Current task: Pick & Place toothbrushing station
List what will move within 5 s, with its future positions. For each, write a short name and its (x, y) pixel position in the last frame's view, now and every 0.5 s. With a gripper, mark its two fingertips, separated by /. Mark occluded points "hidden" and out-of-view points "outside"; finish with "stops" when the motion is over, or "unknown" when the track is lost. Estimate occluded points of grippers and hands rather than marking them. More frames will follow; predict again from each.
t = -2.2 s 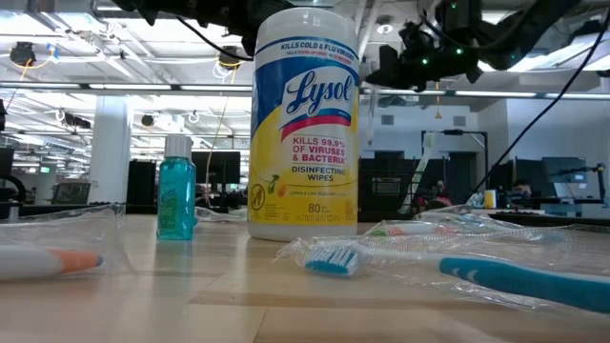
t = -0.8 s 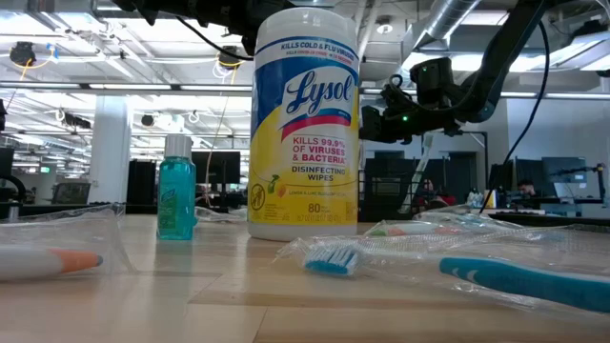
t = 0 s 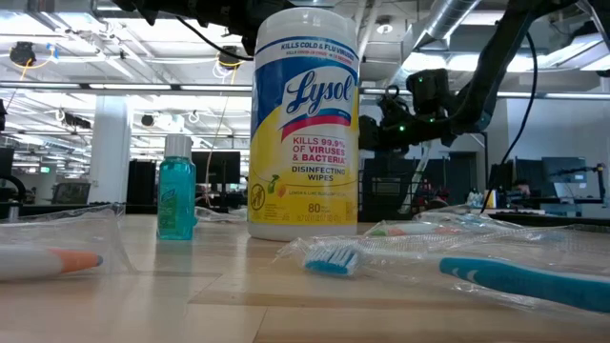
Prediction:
robot's left gripper: (306, 23)/(306, 18) (306, 23)/(306, 18) (306, 23)/(306, 18) (306, 23)/(306, 18) (306, 23)/(306, 18) (283, 37)/(285, 33) (264, 124)/(267, 122) (256, 190)/(260, 187) (251, 199)/(259, 194) (248, 205)/(258, 201) (246, 203)/(255, 199)
robot's right gripper: (352, 144)/(353, 145) (351, 145)/(353, 145) (349, 144)/(354, 146) (348, 129)/(358, 132) (357, 100)/(366, 104) (363, 91)/(369, 95) (361, 91)/(366, 94) (363, 98)/(367, 100) (365, 102)/(369, 104) stops

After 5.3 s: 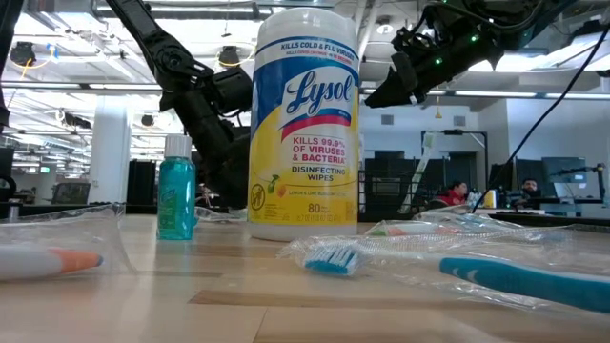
robot's left gripper: (244, 206)/(253, 202) (244, 208)/(252, 205) (245, 217)/(249, 216) (265, 169)/(266, 169) (283, 99)/(283, 99) (301, 61)/(301, 60) (304, 51)/(305, 49) (306, 48)/(307, 47) (306, 48)/(307, 47) (304, 51)/(306, 44) (300, 50)/(303, 40)
robot's right gripper: (365, 103)/(369, 105) (365, 103)/(369, 105) (364, 102)/(368, 104) (364, 102)/(368, 104) (352, 71)/(355, 76) (346, 31)/(347, 39) (348, 9)/(348, 19) (341, 4)/(340, 14) outside/(336, 1) outside (346, 14)/(346, 14)

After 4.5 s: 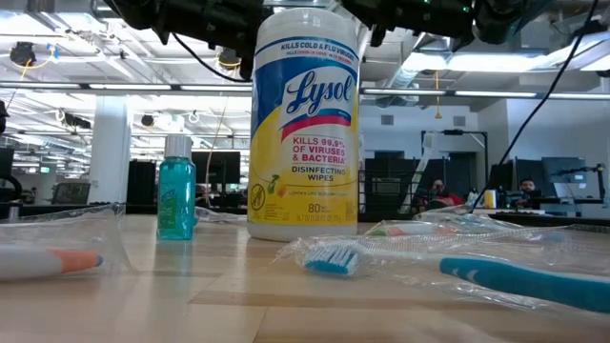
wrapped green toothbrush: hidden hidden hidden hidden (373, 114) (366, 131) (361, 155) (361, 172) stops
robot's right gripper: outside (346, 14)/(346, 14) (356, 55)/(357, 56) (368, 81)/(368, 81) (371, 87)/(371, 87) (365, 105)/(365, 105) (353, 128)/(353, 128) (350, 143)/(350, 144) (348, 138)/(351, 140) (352, 137)/(354, 139) (351, 128)/(357, 132)

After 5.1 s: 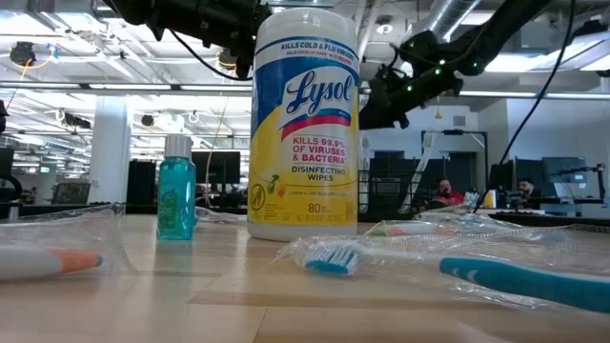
robot's left gripper: (299, 55)/(302, 46) (292, 75)/(295, 68) (264, 117)/(269, 113) (241, 148)/(244, 147) (211, 180)/(217, 178) (182, 205)/(192, 202) (186, 192)/(195, 189) (165, 205)/(174, 203) (172, 205)/(178, 205) (179, 213)/(183, 215) (185, 211)/(186, 211)
robot's right gripper: (352, 121)/(358, 126) (358, 100)/(363, 104) (361, 100)/(363, 105) (358, 98)/(360, 102) (358, 98)/(360, 102) (358, 99)/(361, 103) stops

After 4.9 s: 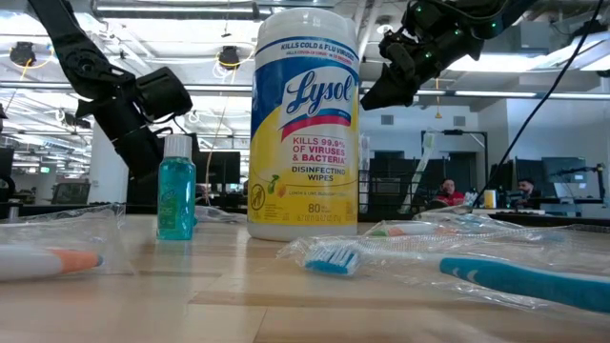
wrapped pale toothbrush: (223, 215) (223, 215) (223, 215) (223, 215) (223, 215) (225, 215) (229, 215) (227, 203) (222, 171) (246, 110) hidden
robot's left gripper: (185, 212)/(185, 213) (189, 210)/(189, 211) (189, 206)/(190, 209) (201, 202)/(201, 205) (203, 201)/(203, 203) (201, 205)/(200, 209) (209, 218)/(209, 219) (217, 183)/(217, 183) (230, 122)/(230, 122) (251, 65)/(251, 65) (291, 34)/(291, 34)
robot's right gripper: (361, 103)/(363, 107) (361, 104)/(363, 108) (362, 104)/(364, 108) (361, 104)/(363, 108) (359, 102)/(360, 106) (357, 99)/(359, 104) (357, 99)/(359, 104) (357, 100)/(359, 104) (352, 93)/(353, 98) (339, 65)/(339, 71) (332, 38)/(330, 47)

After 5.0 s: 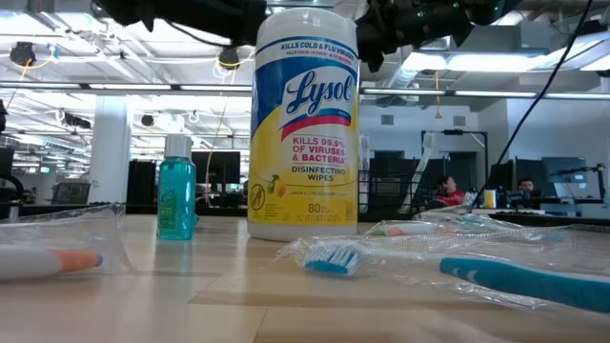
wrapped pale toothbrush: hidden hidden hidden hidden hidden hidden hidden hidden (366, 114) (376, 122) (388, 131)
robot's left gripper: (291, 34)/(291, 34) (309, 16)/(309, 16) (310, 8)/(310, 8) (310, 8)/(310, 8) (310, 8)/(310, 8) (301, 18)/(303, 18) (284, 23)/(287, 23) (274, 36)/(276, 36) stops
robot's right gripper: (332, 38)/(330, 47) (330, 27)/(328, 37) (313, 32)/(312, 43) (314, 23)/(312, 32) (312, 27)/(312, 27) (314, 27)/(314, 27) (323, 52)/(323, 52) (338, 77)/(338, 77) (365, 87)/(365, 87) (386, 95)/(386, 95) (399, 114)/(399, 114)

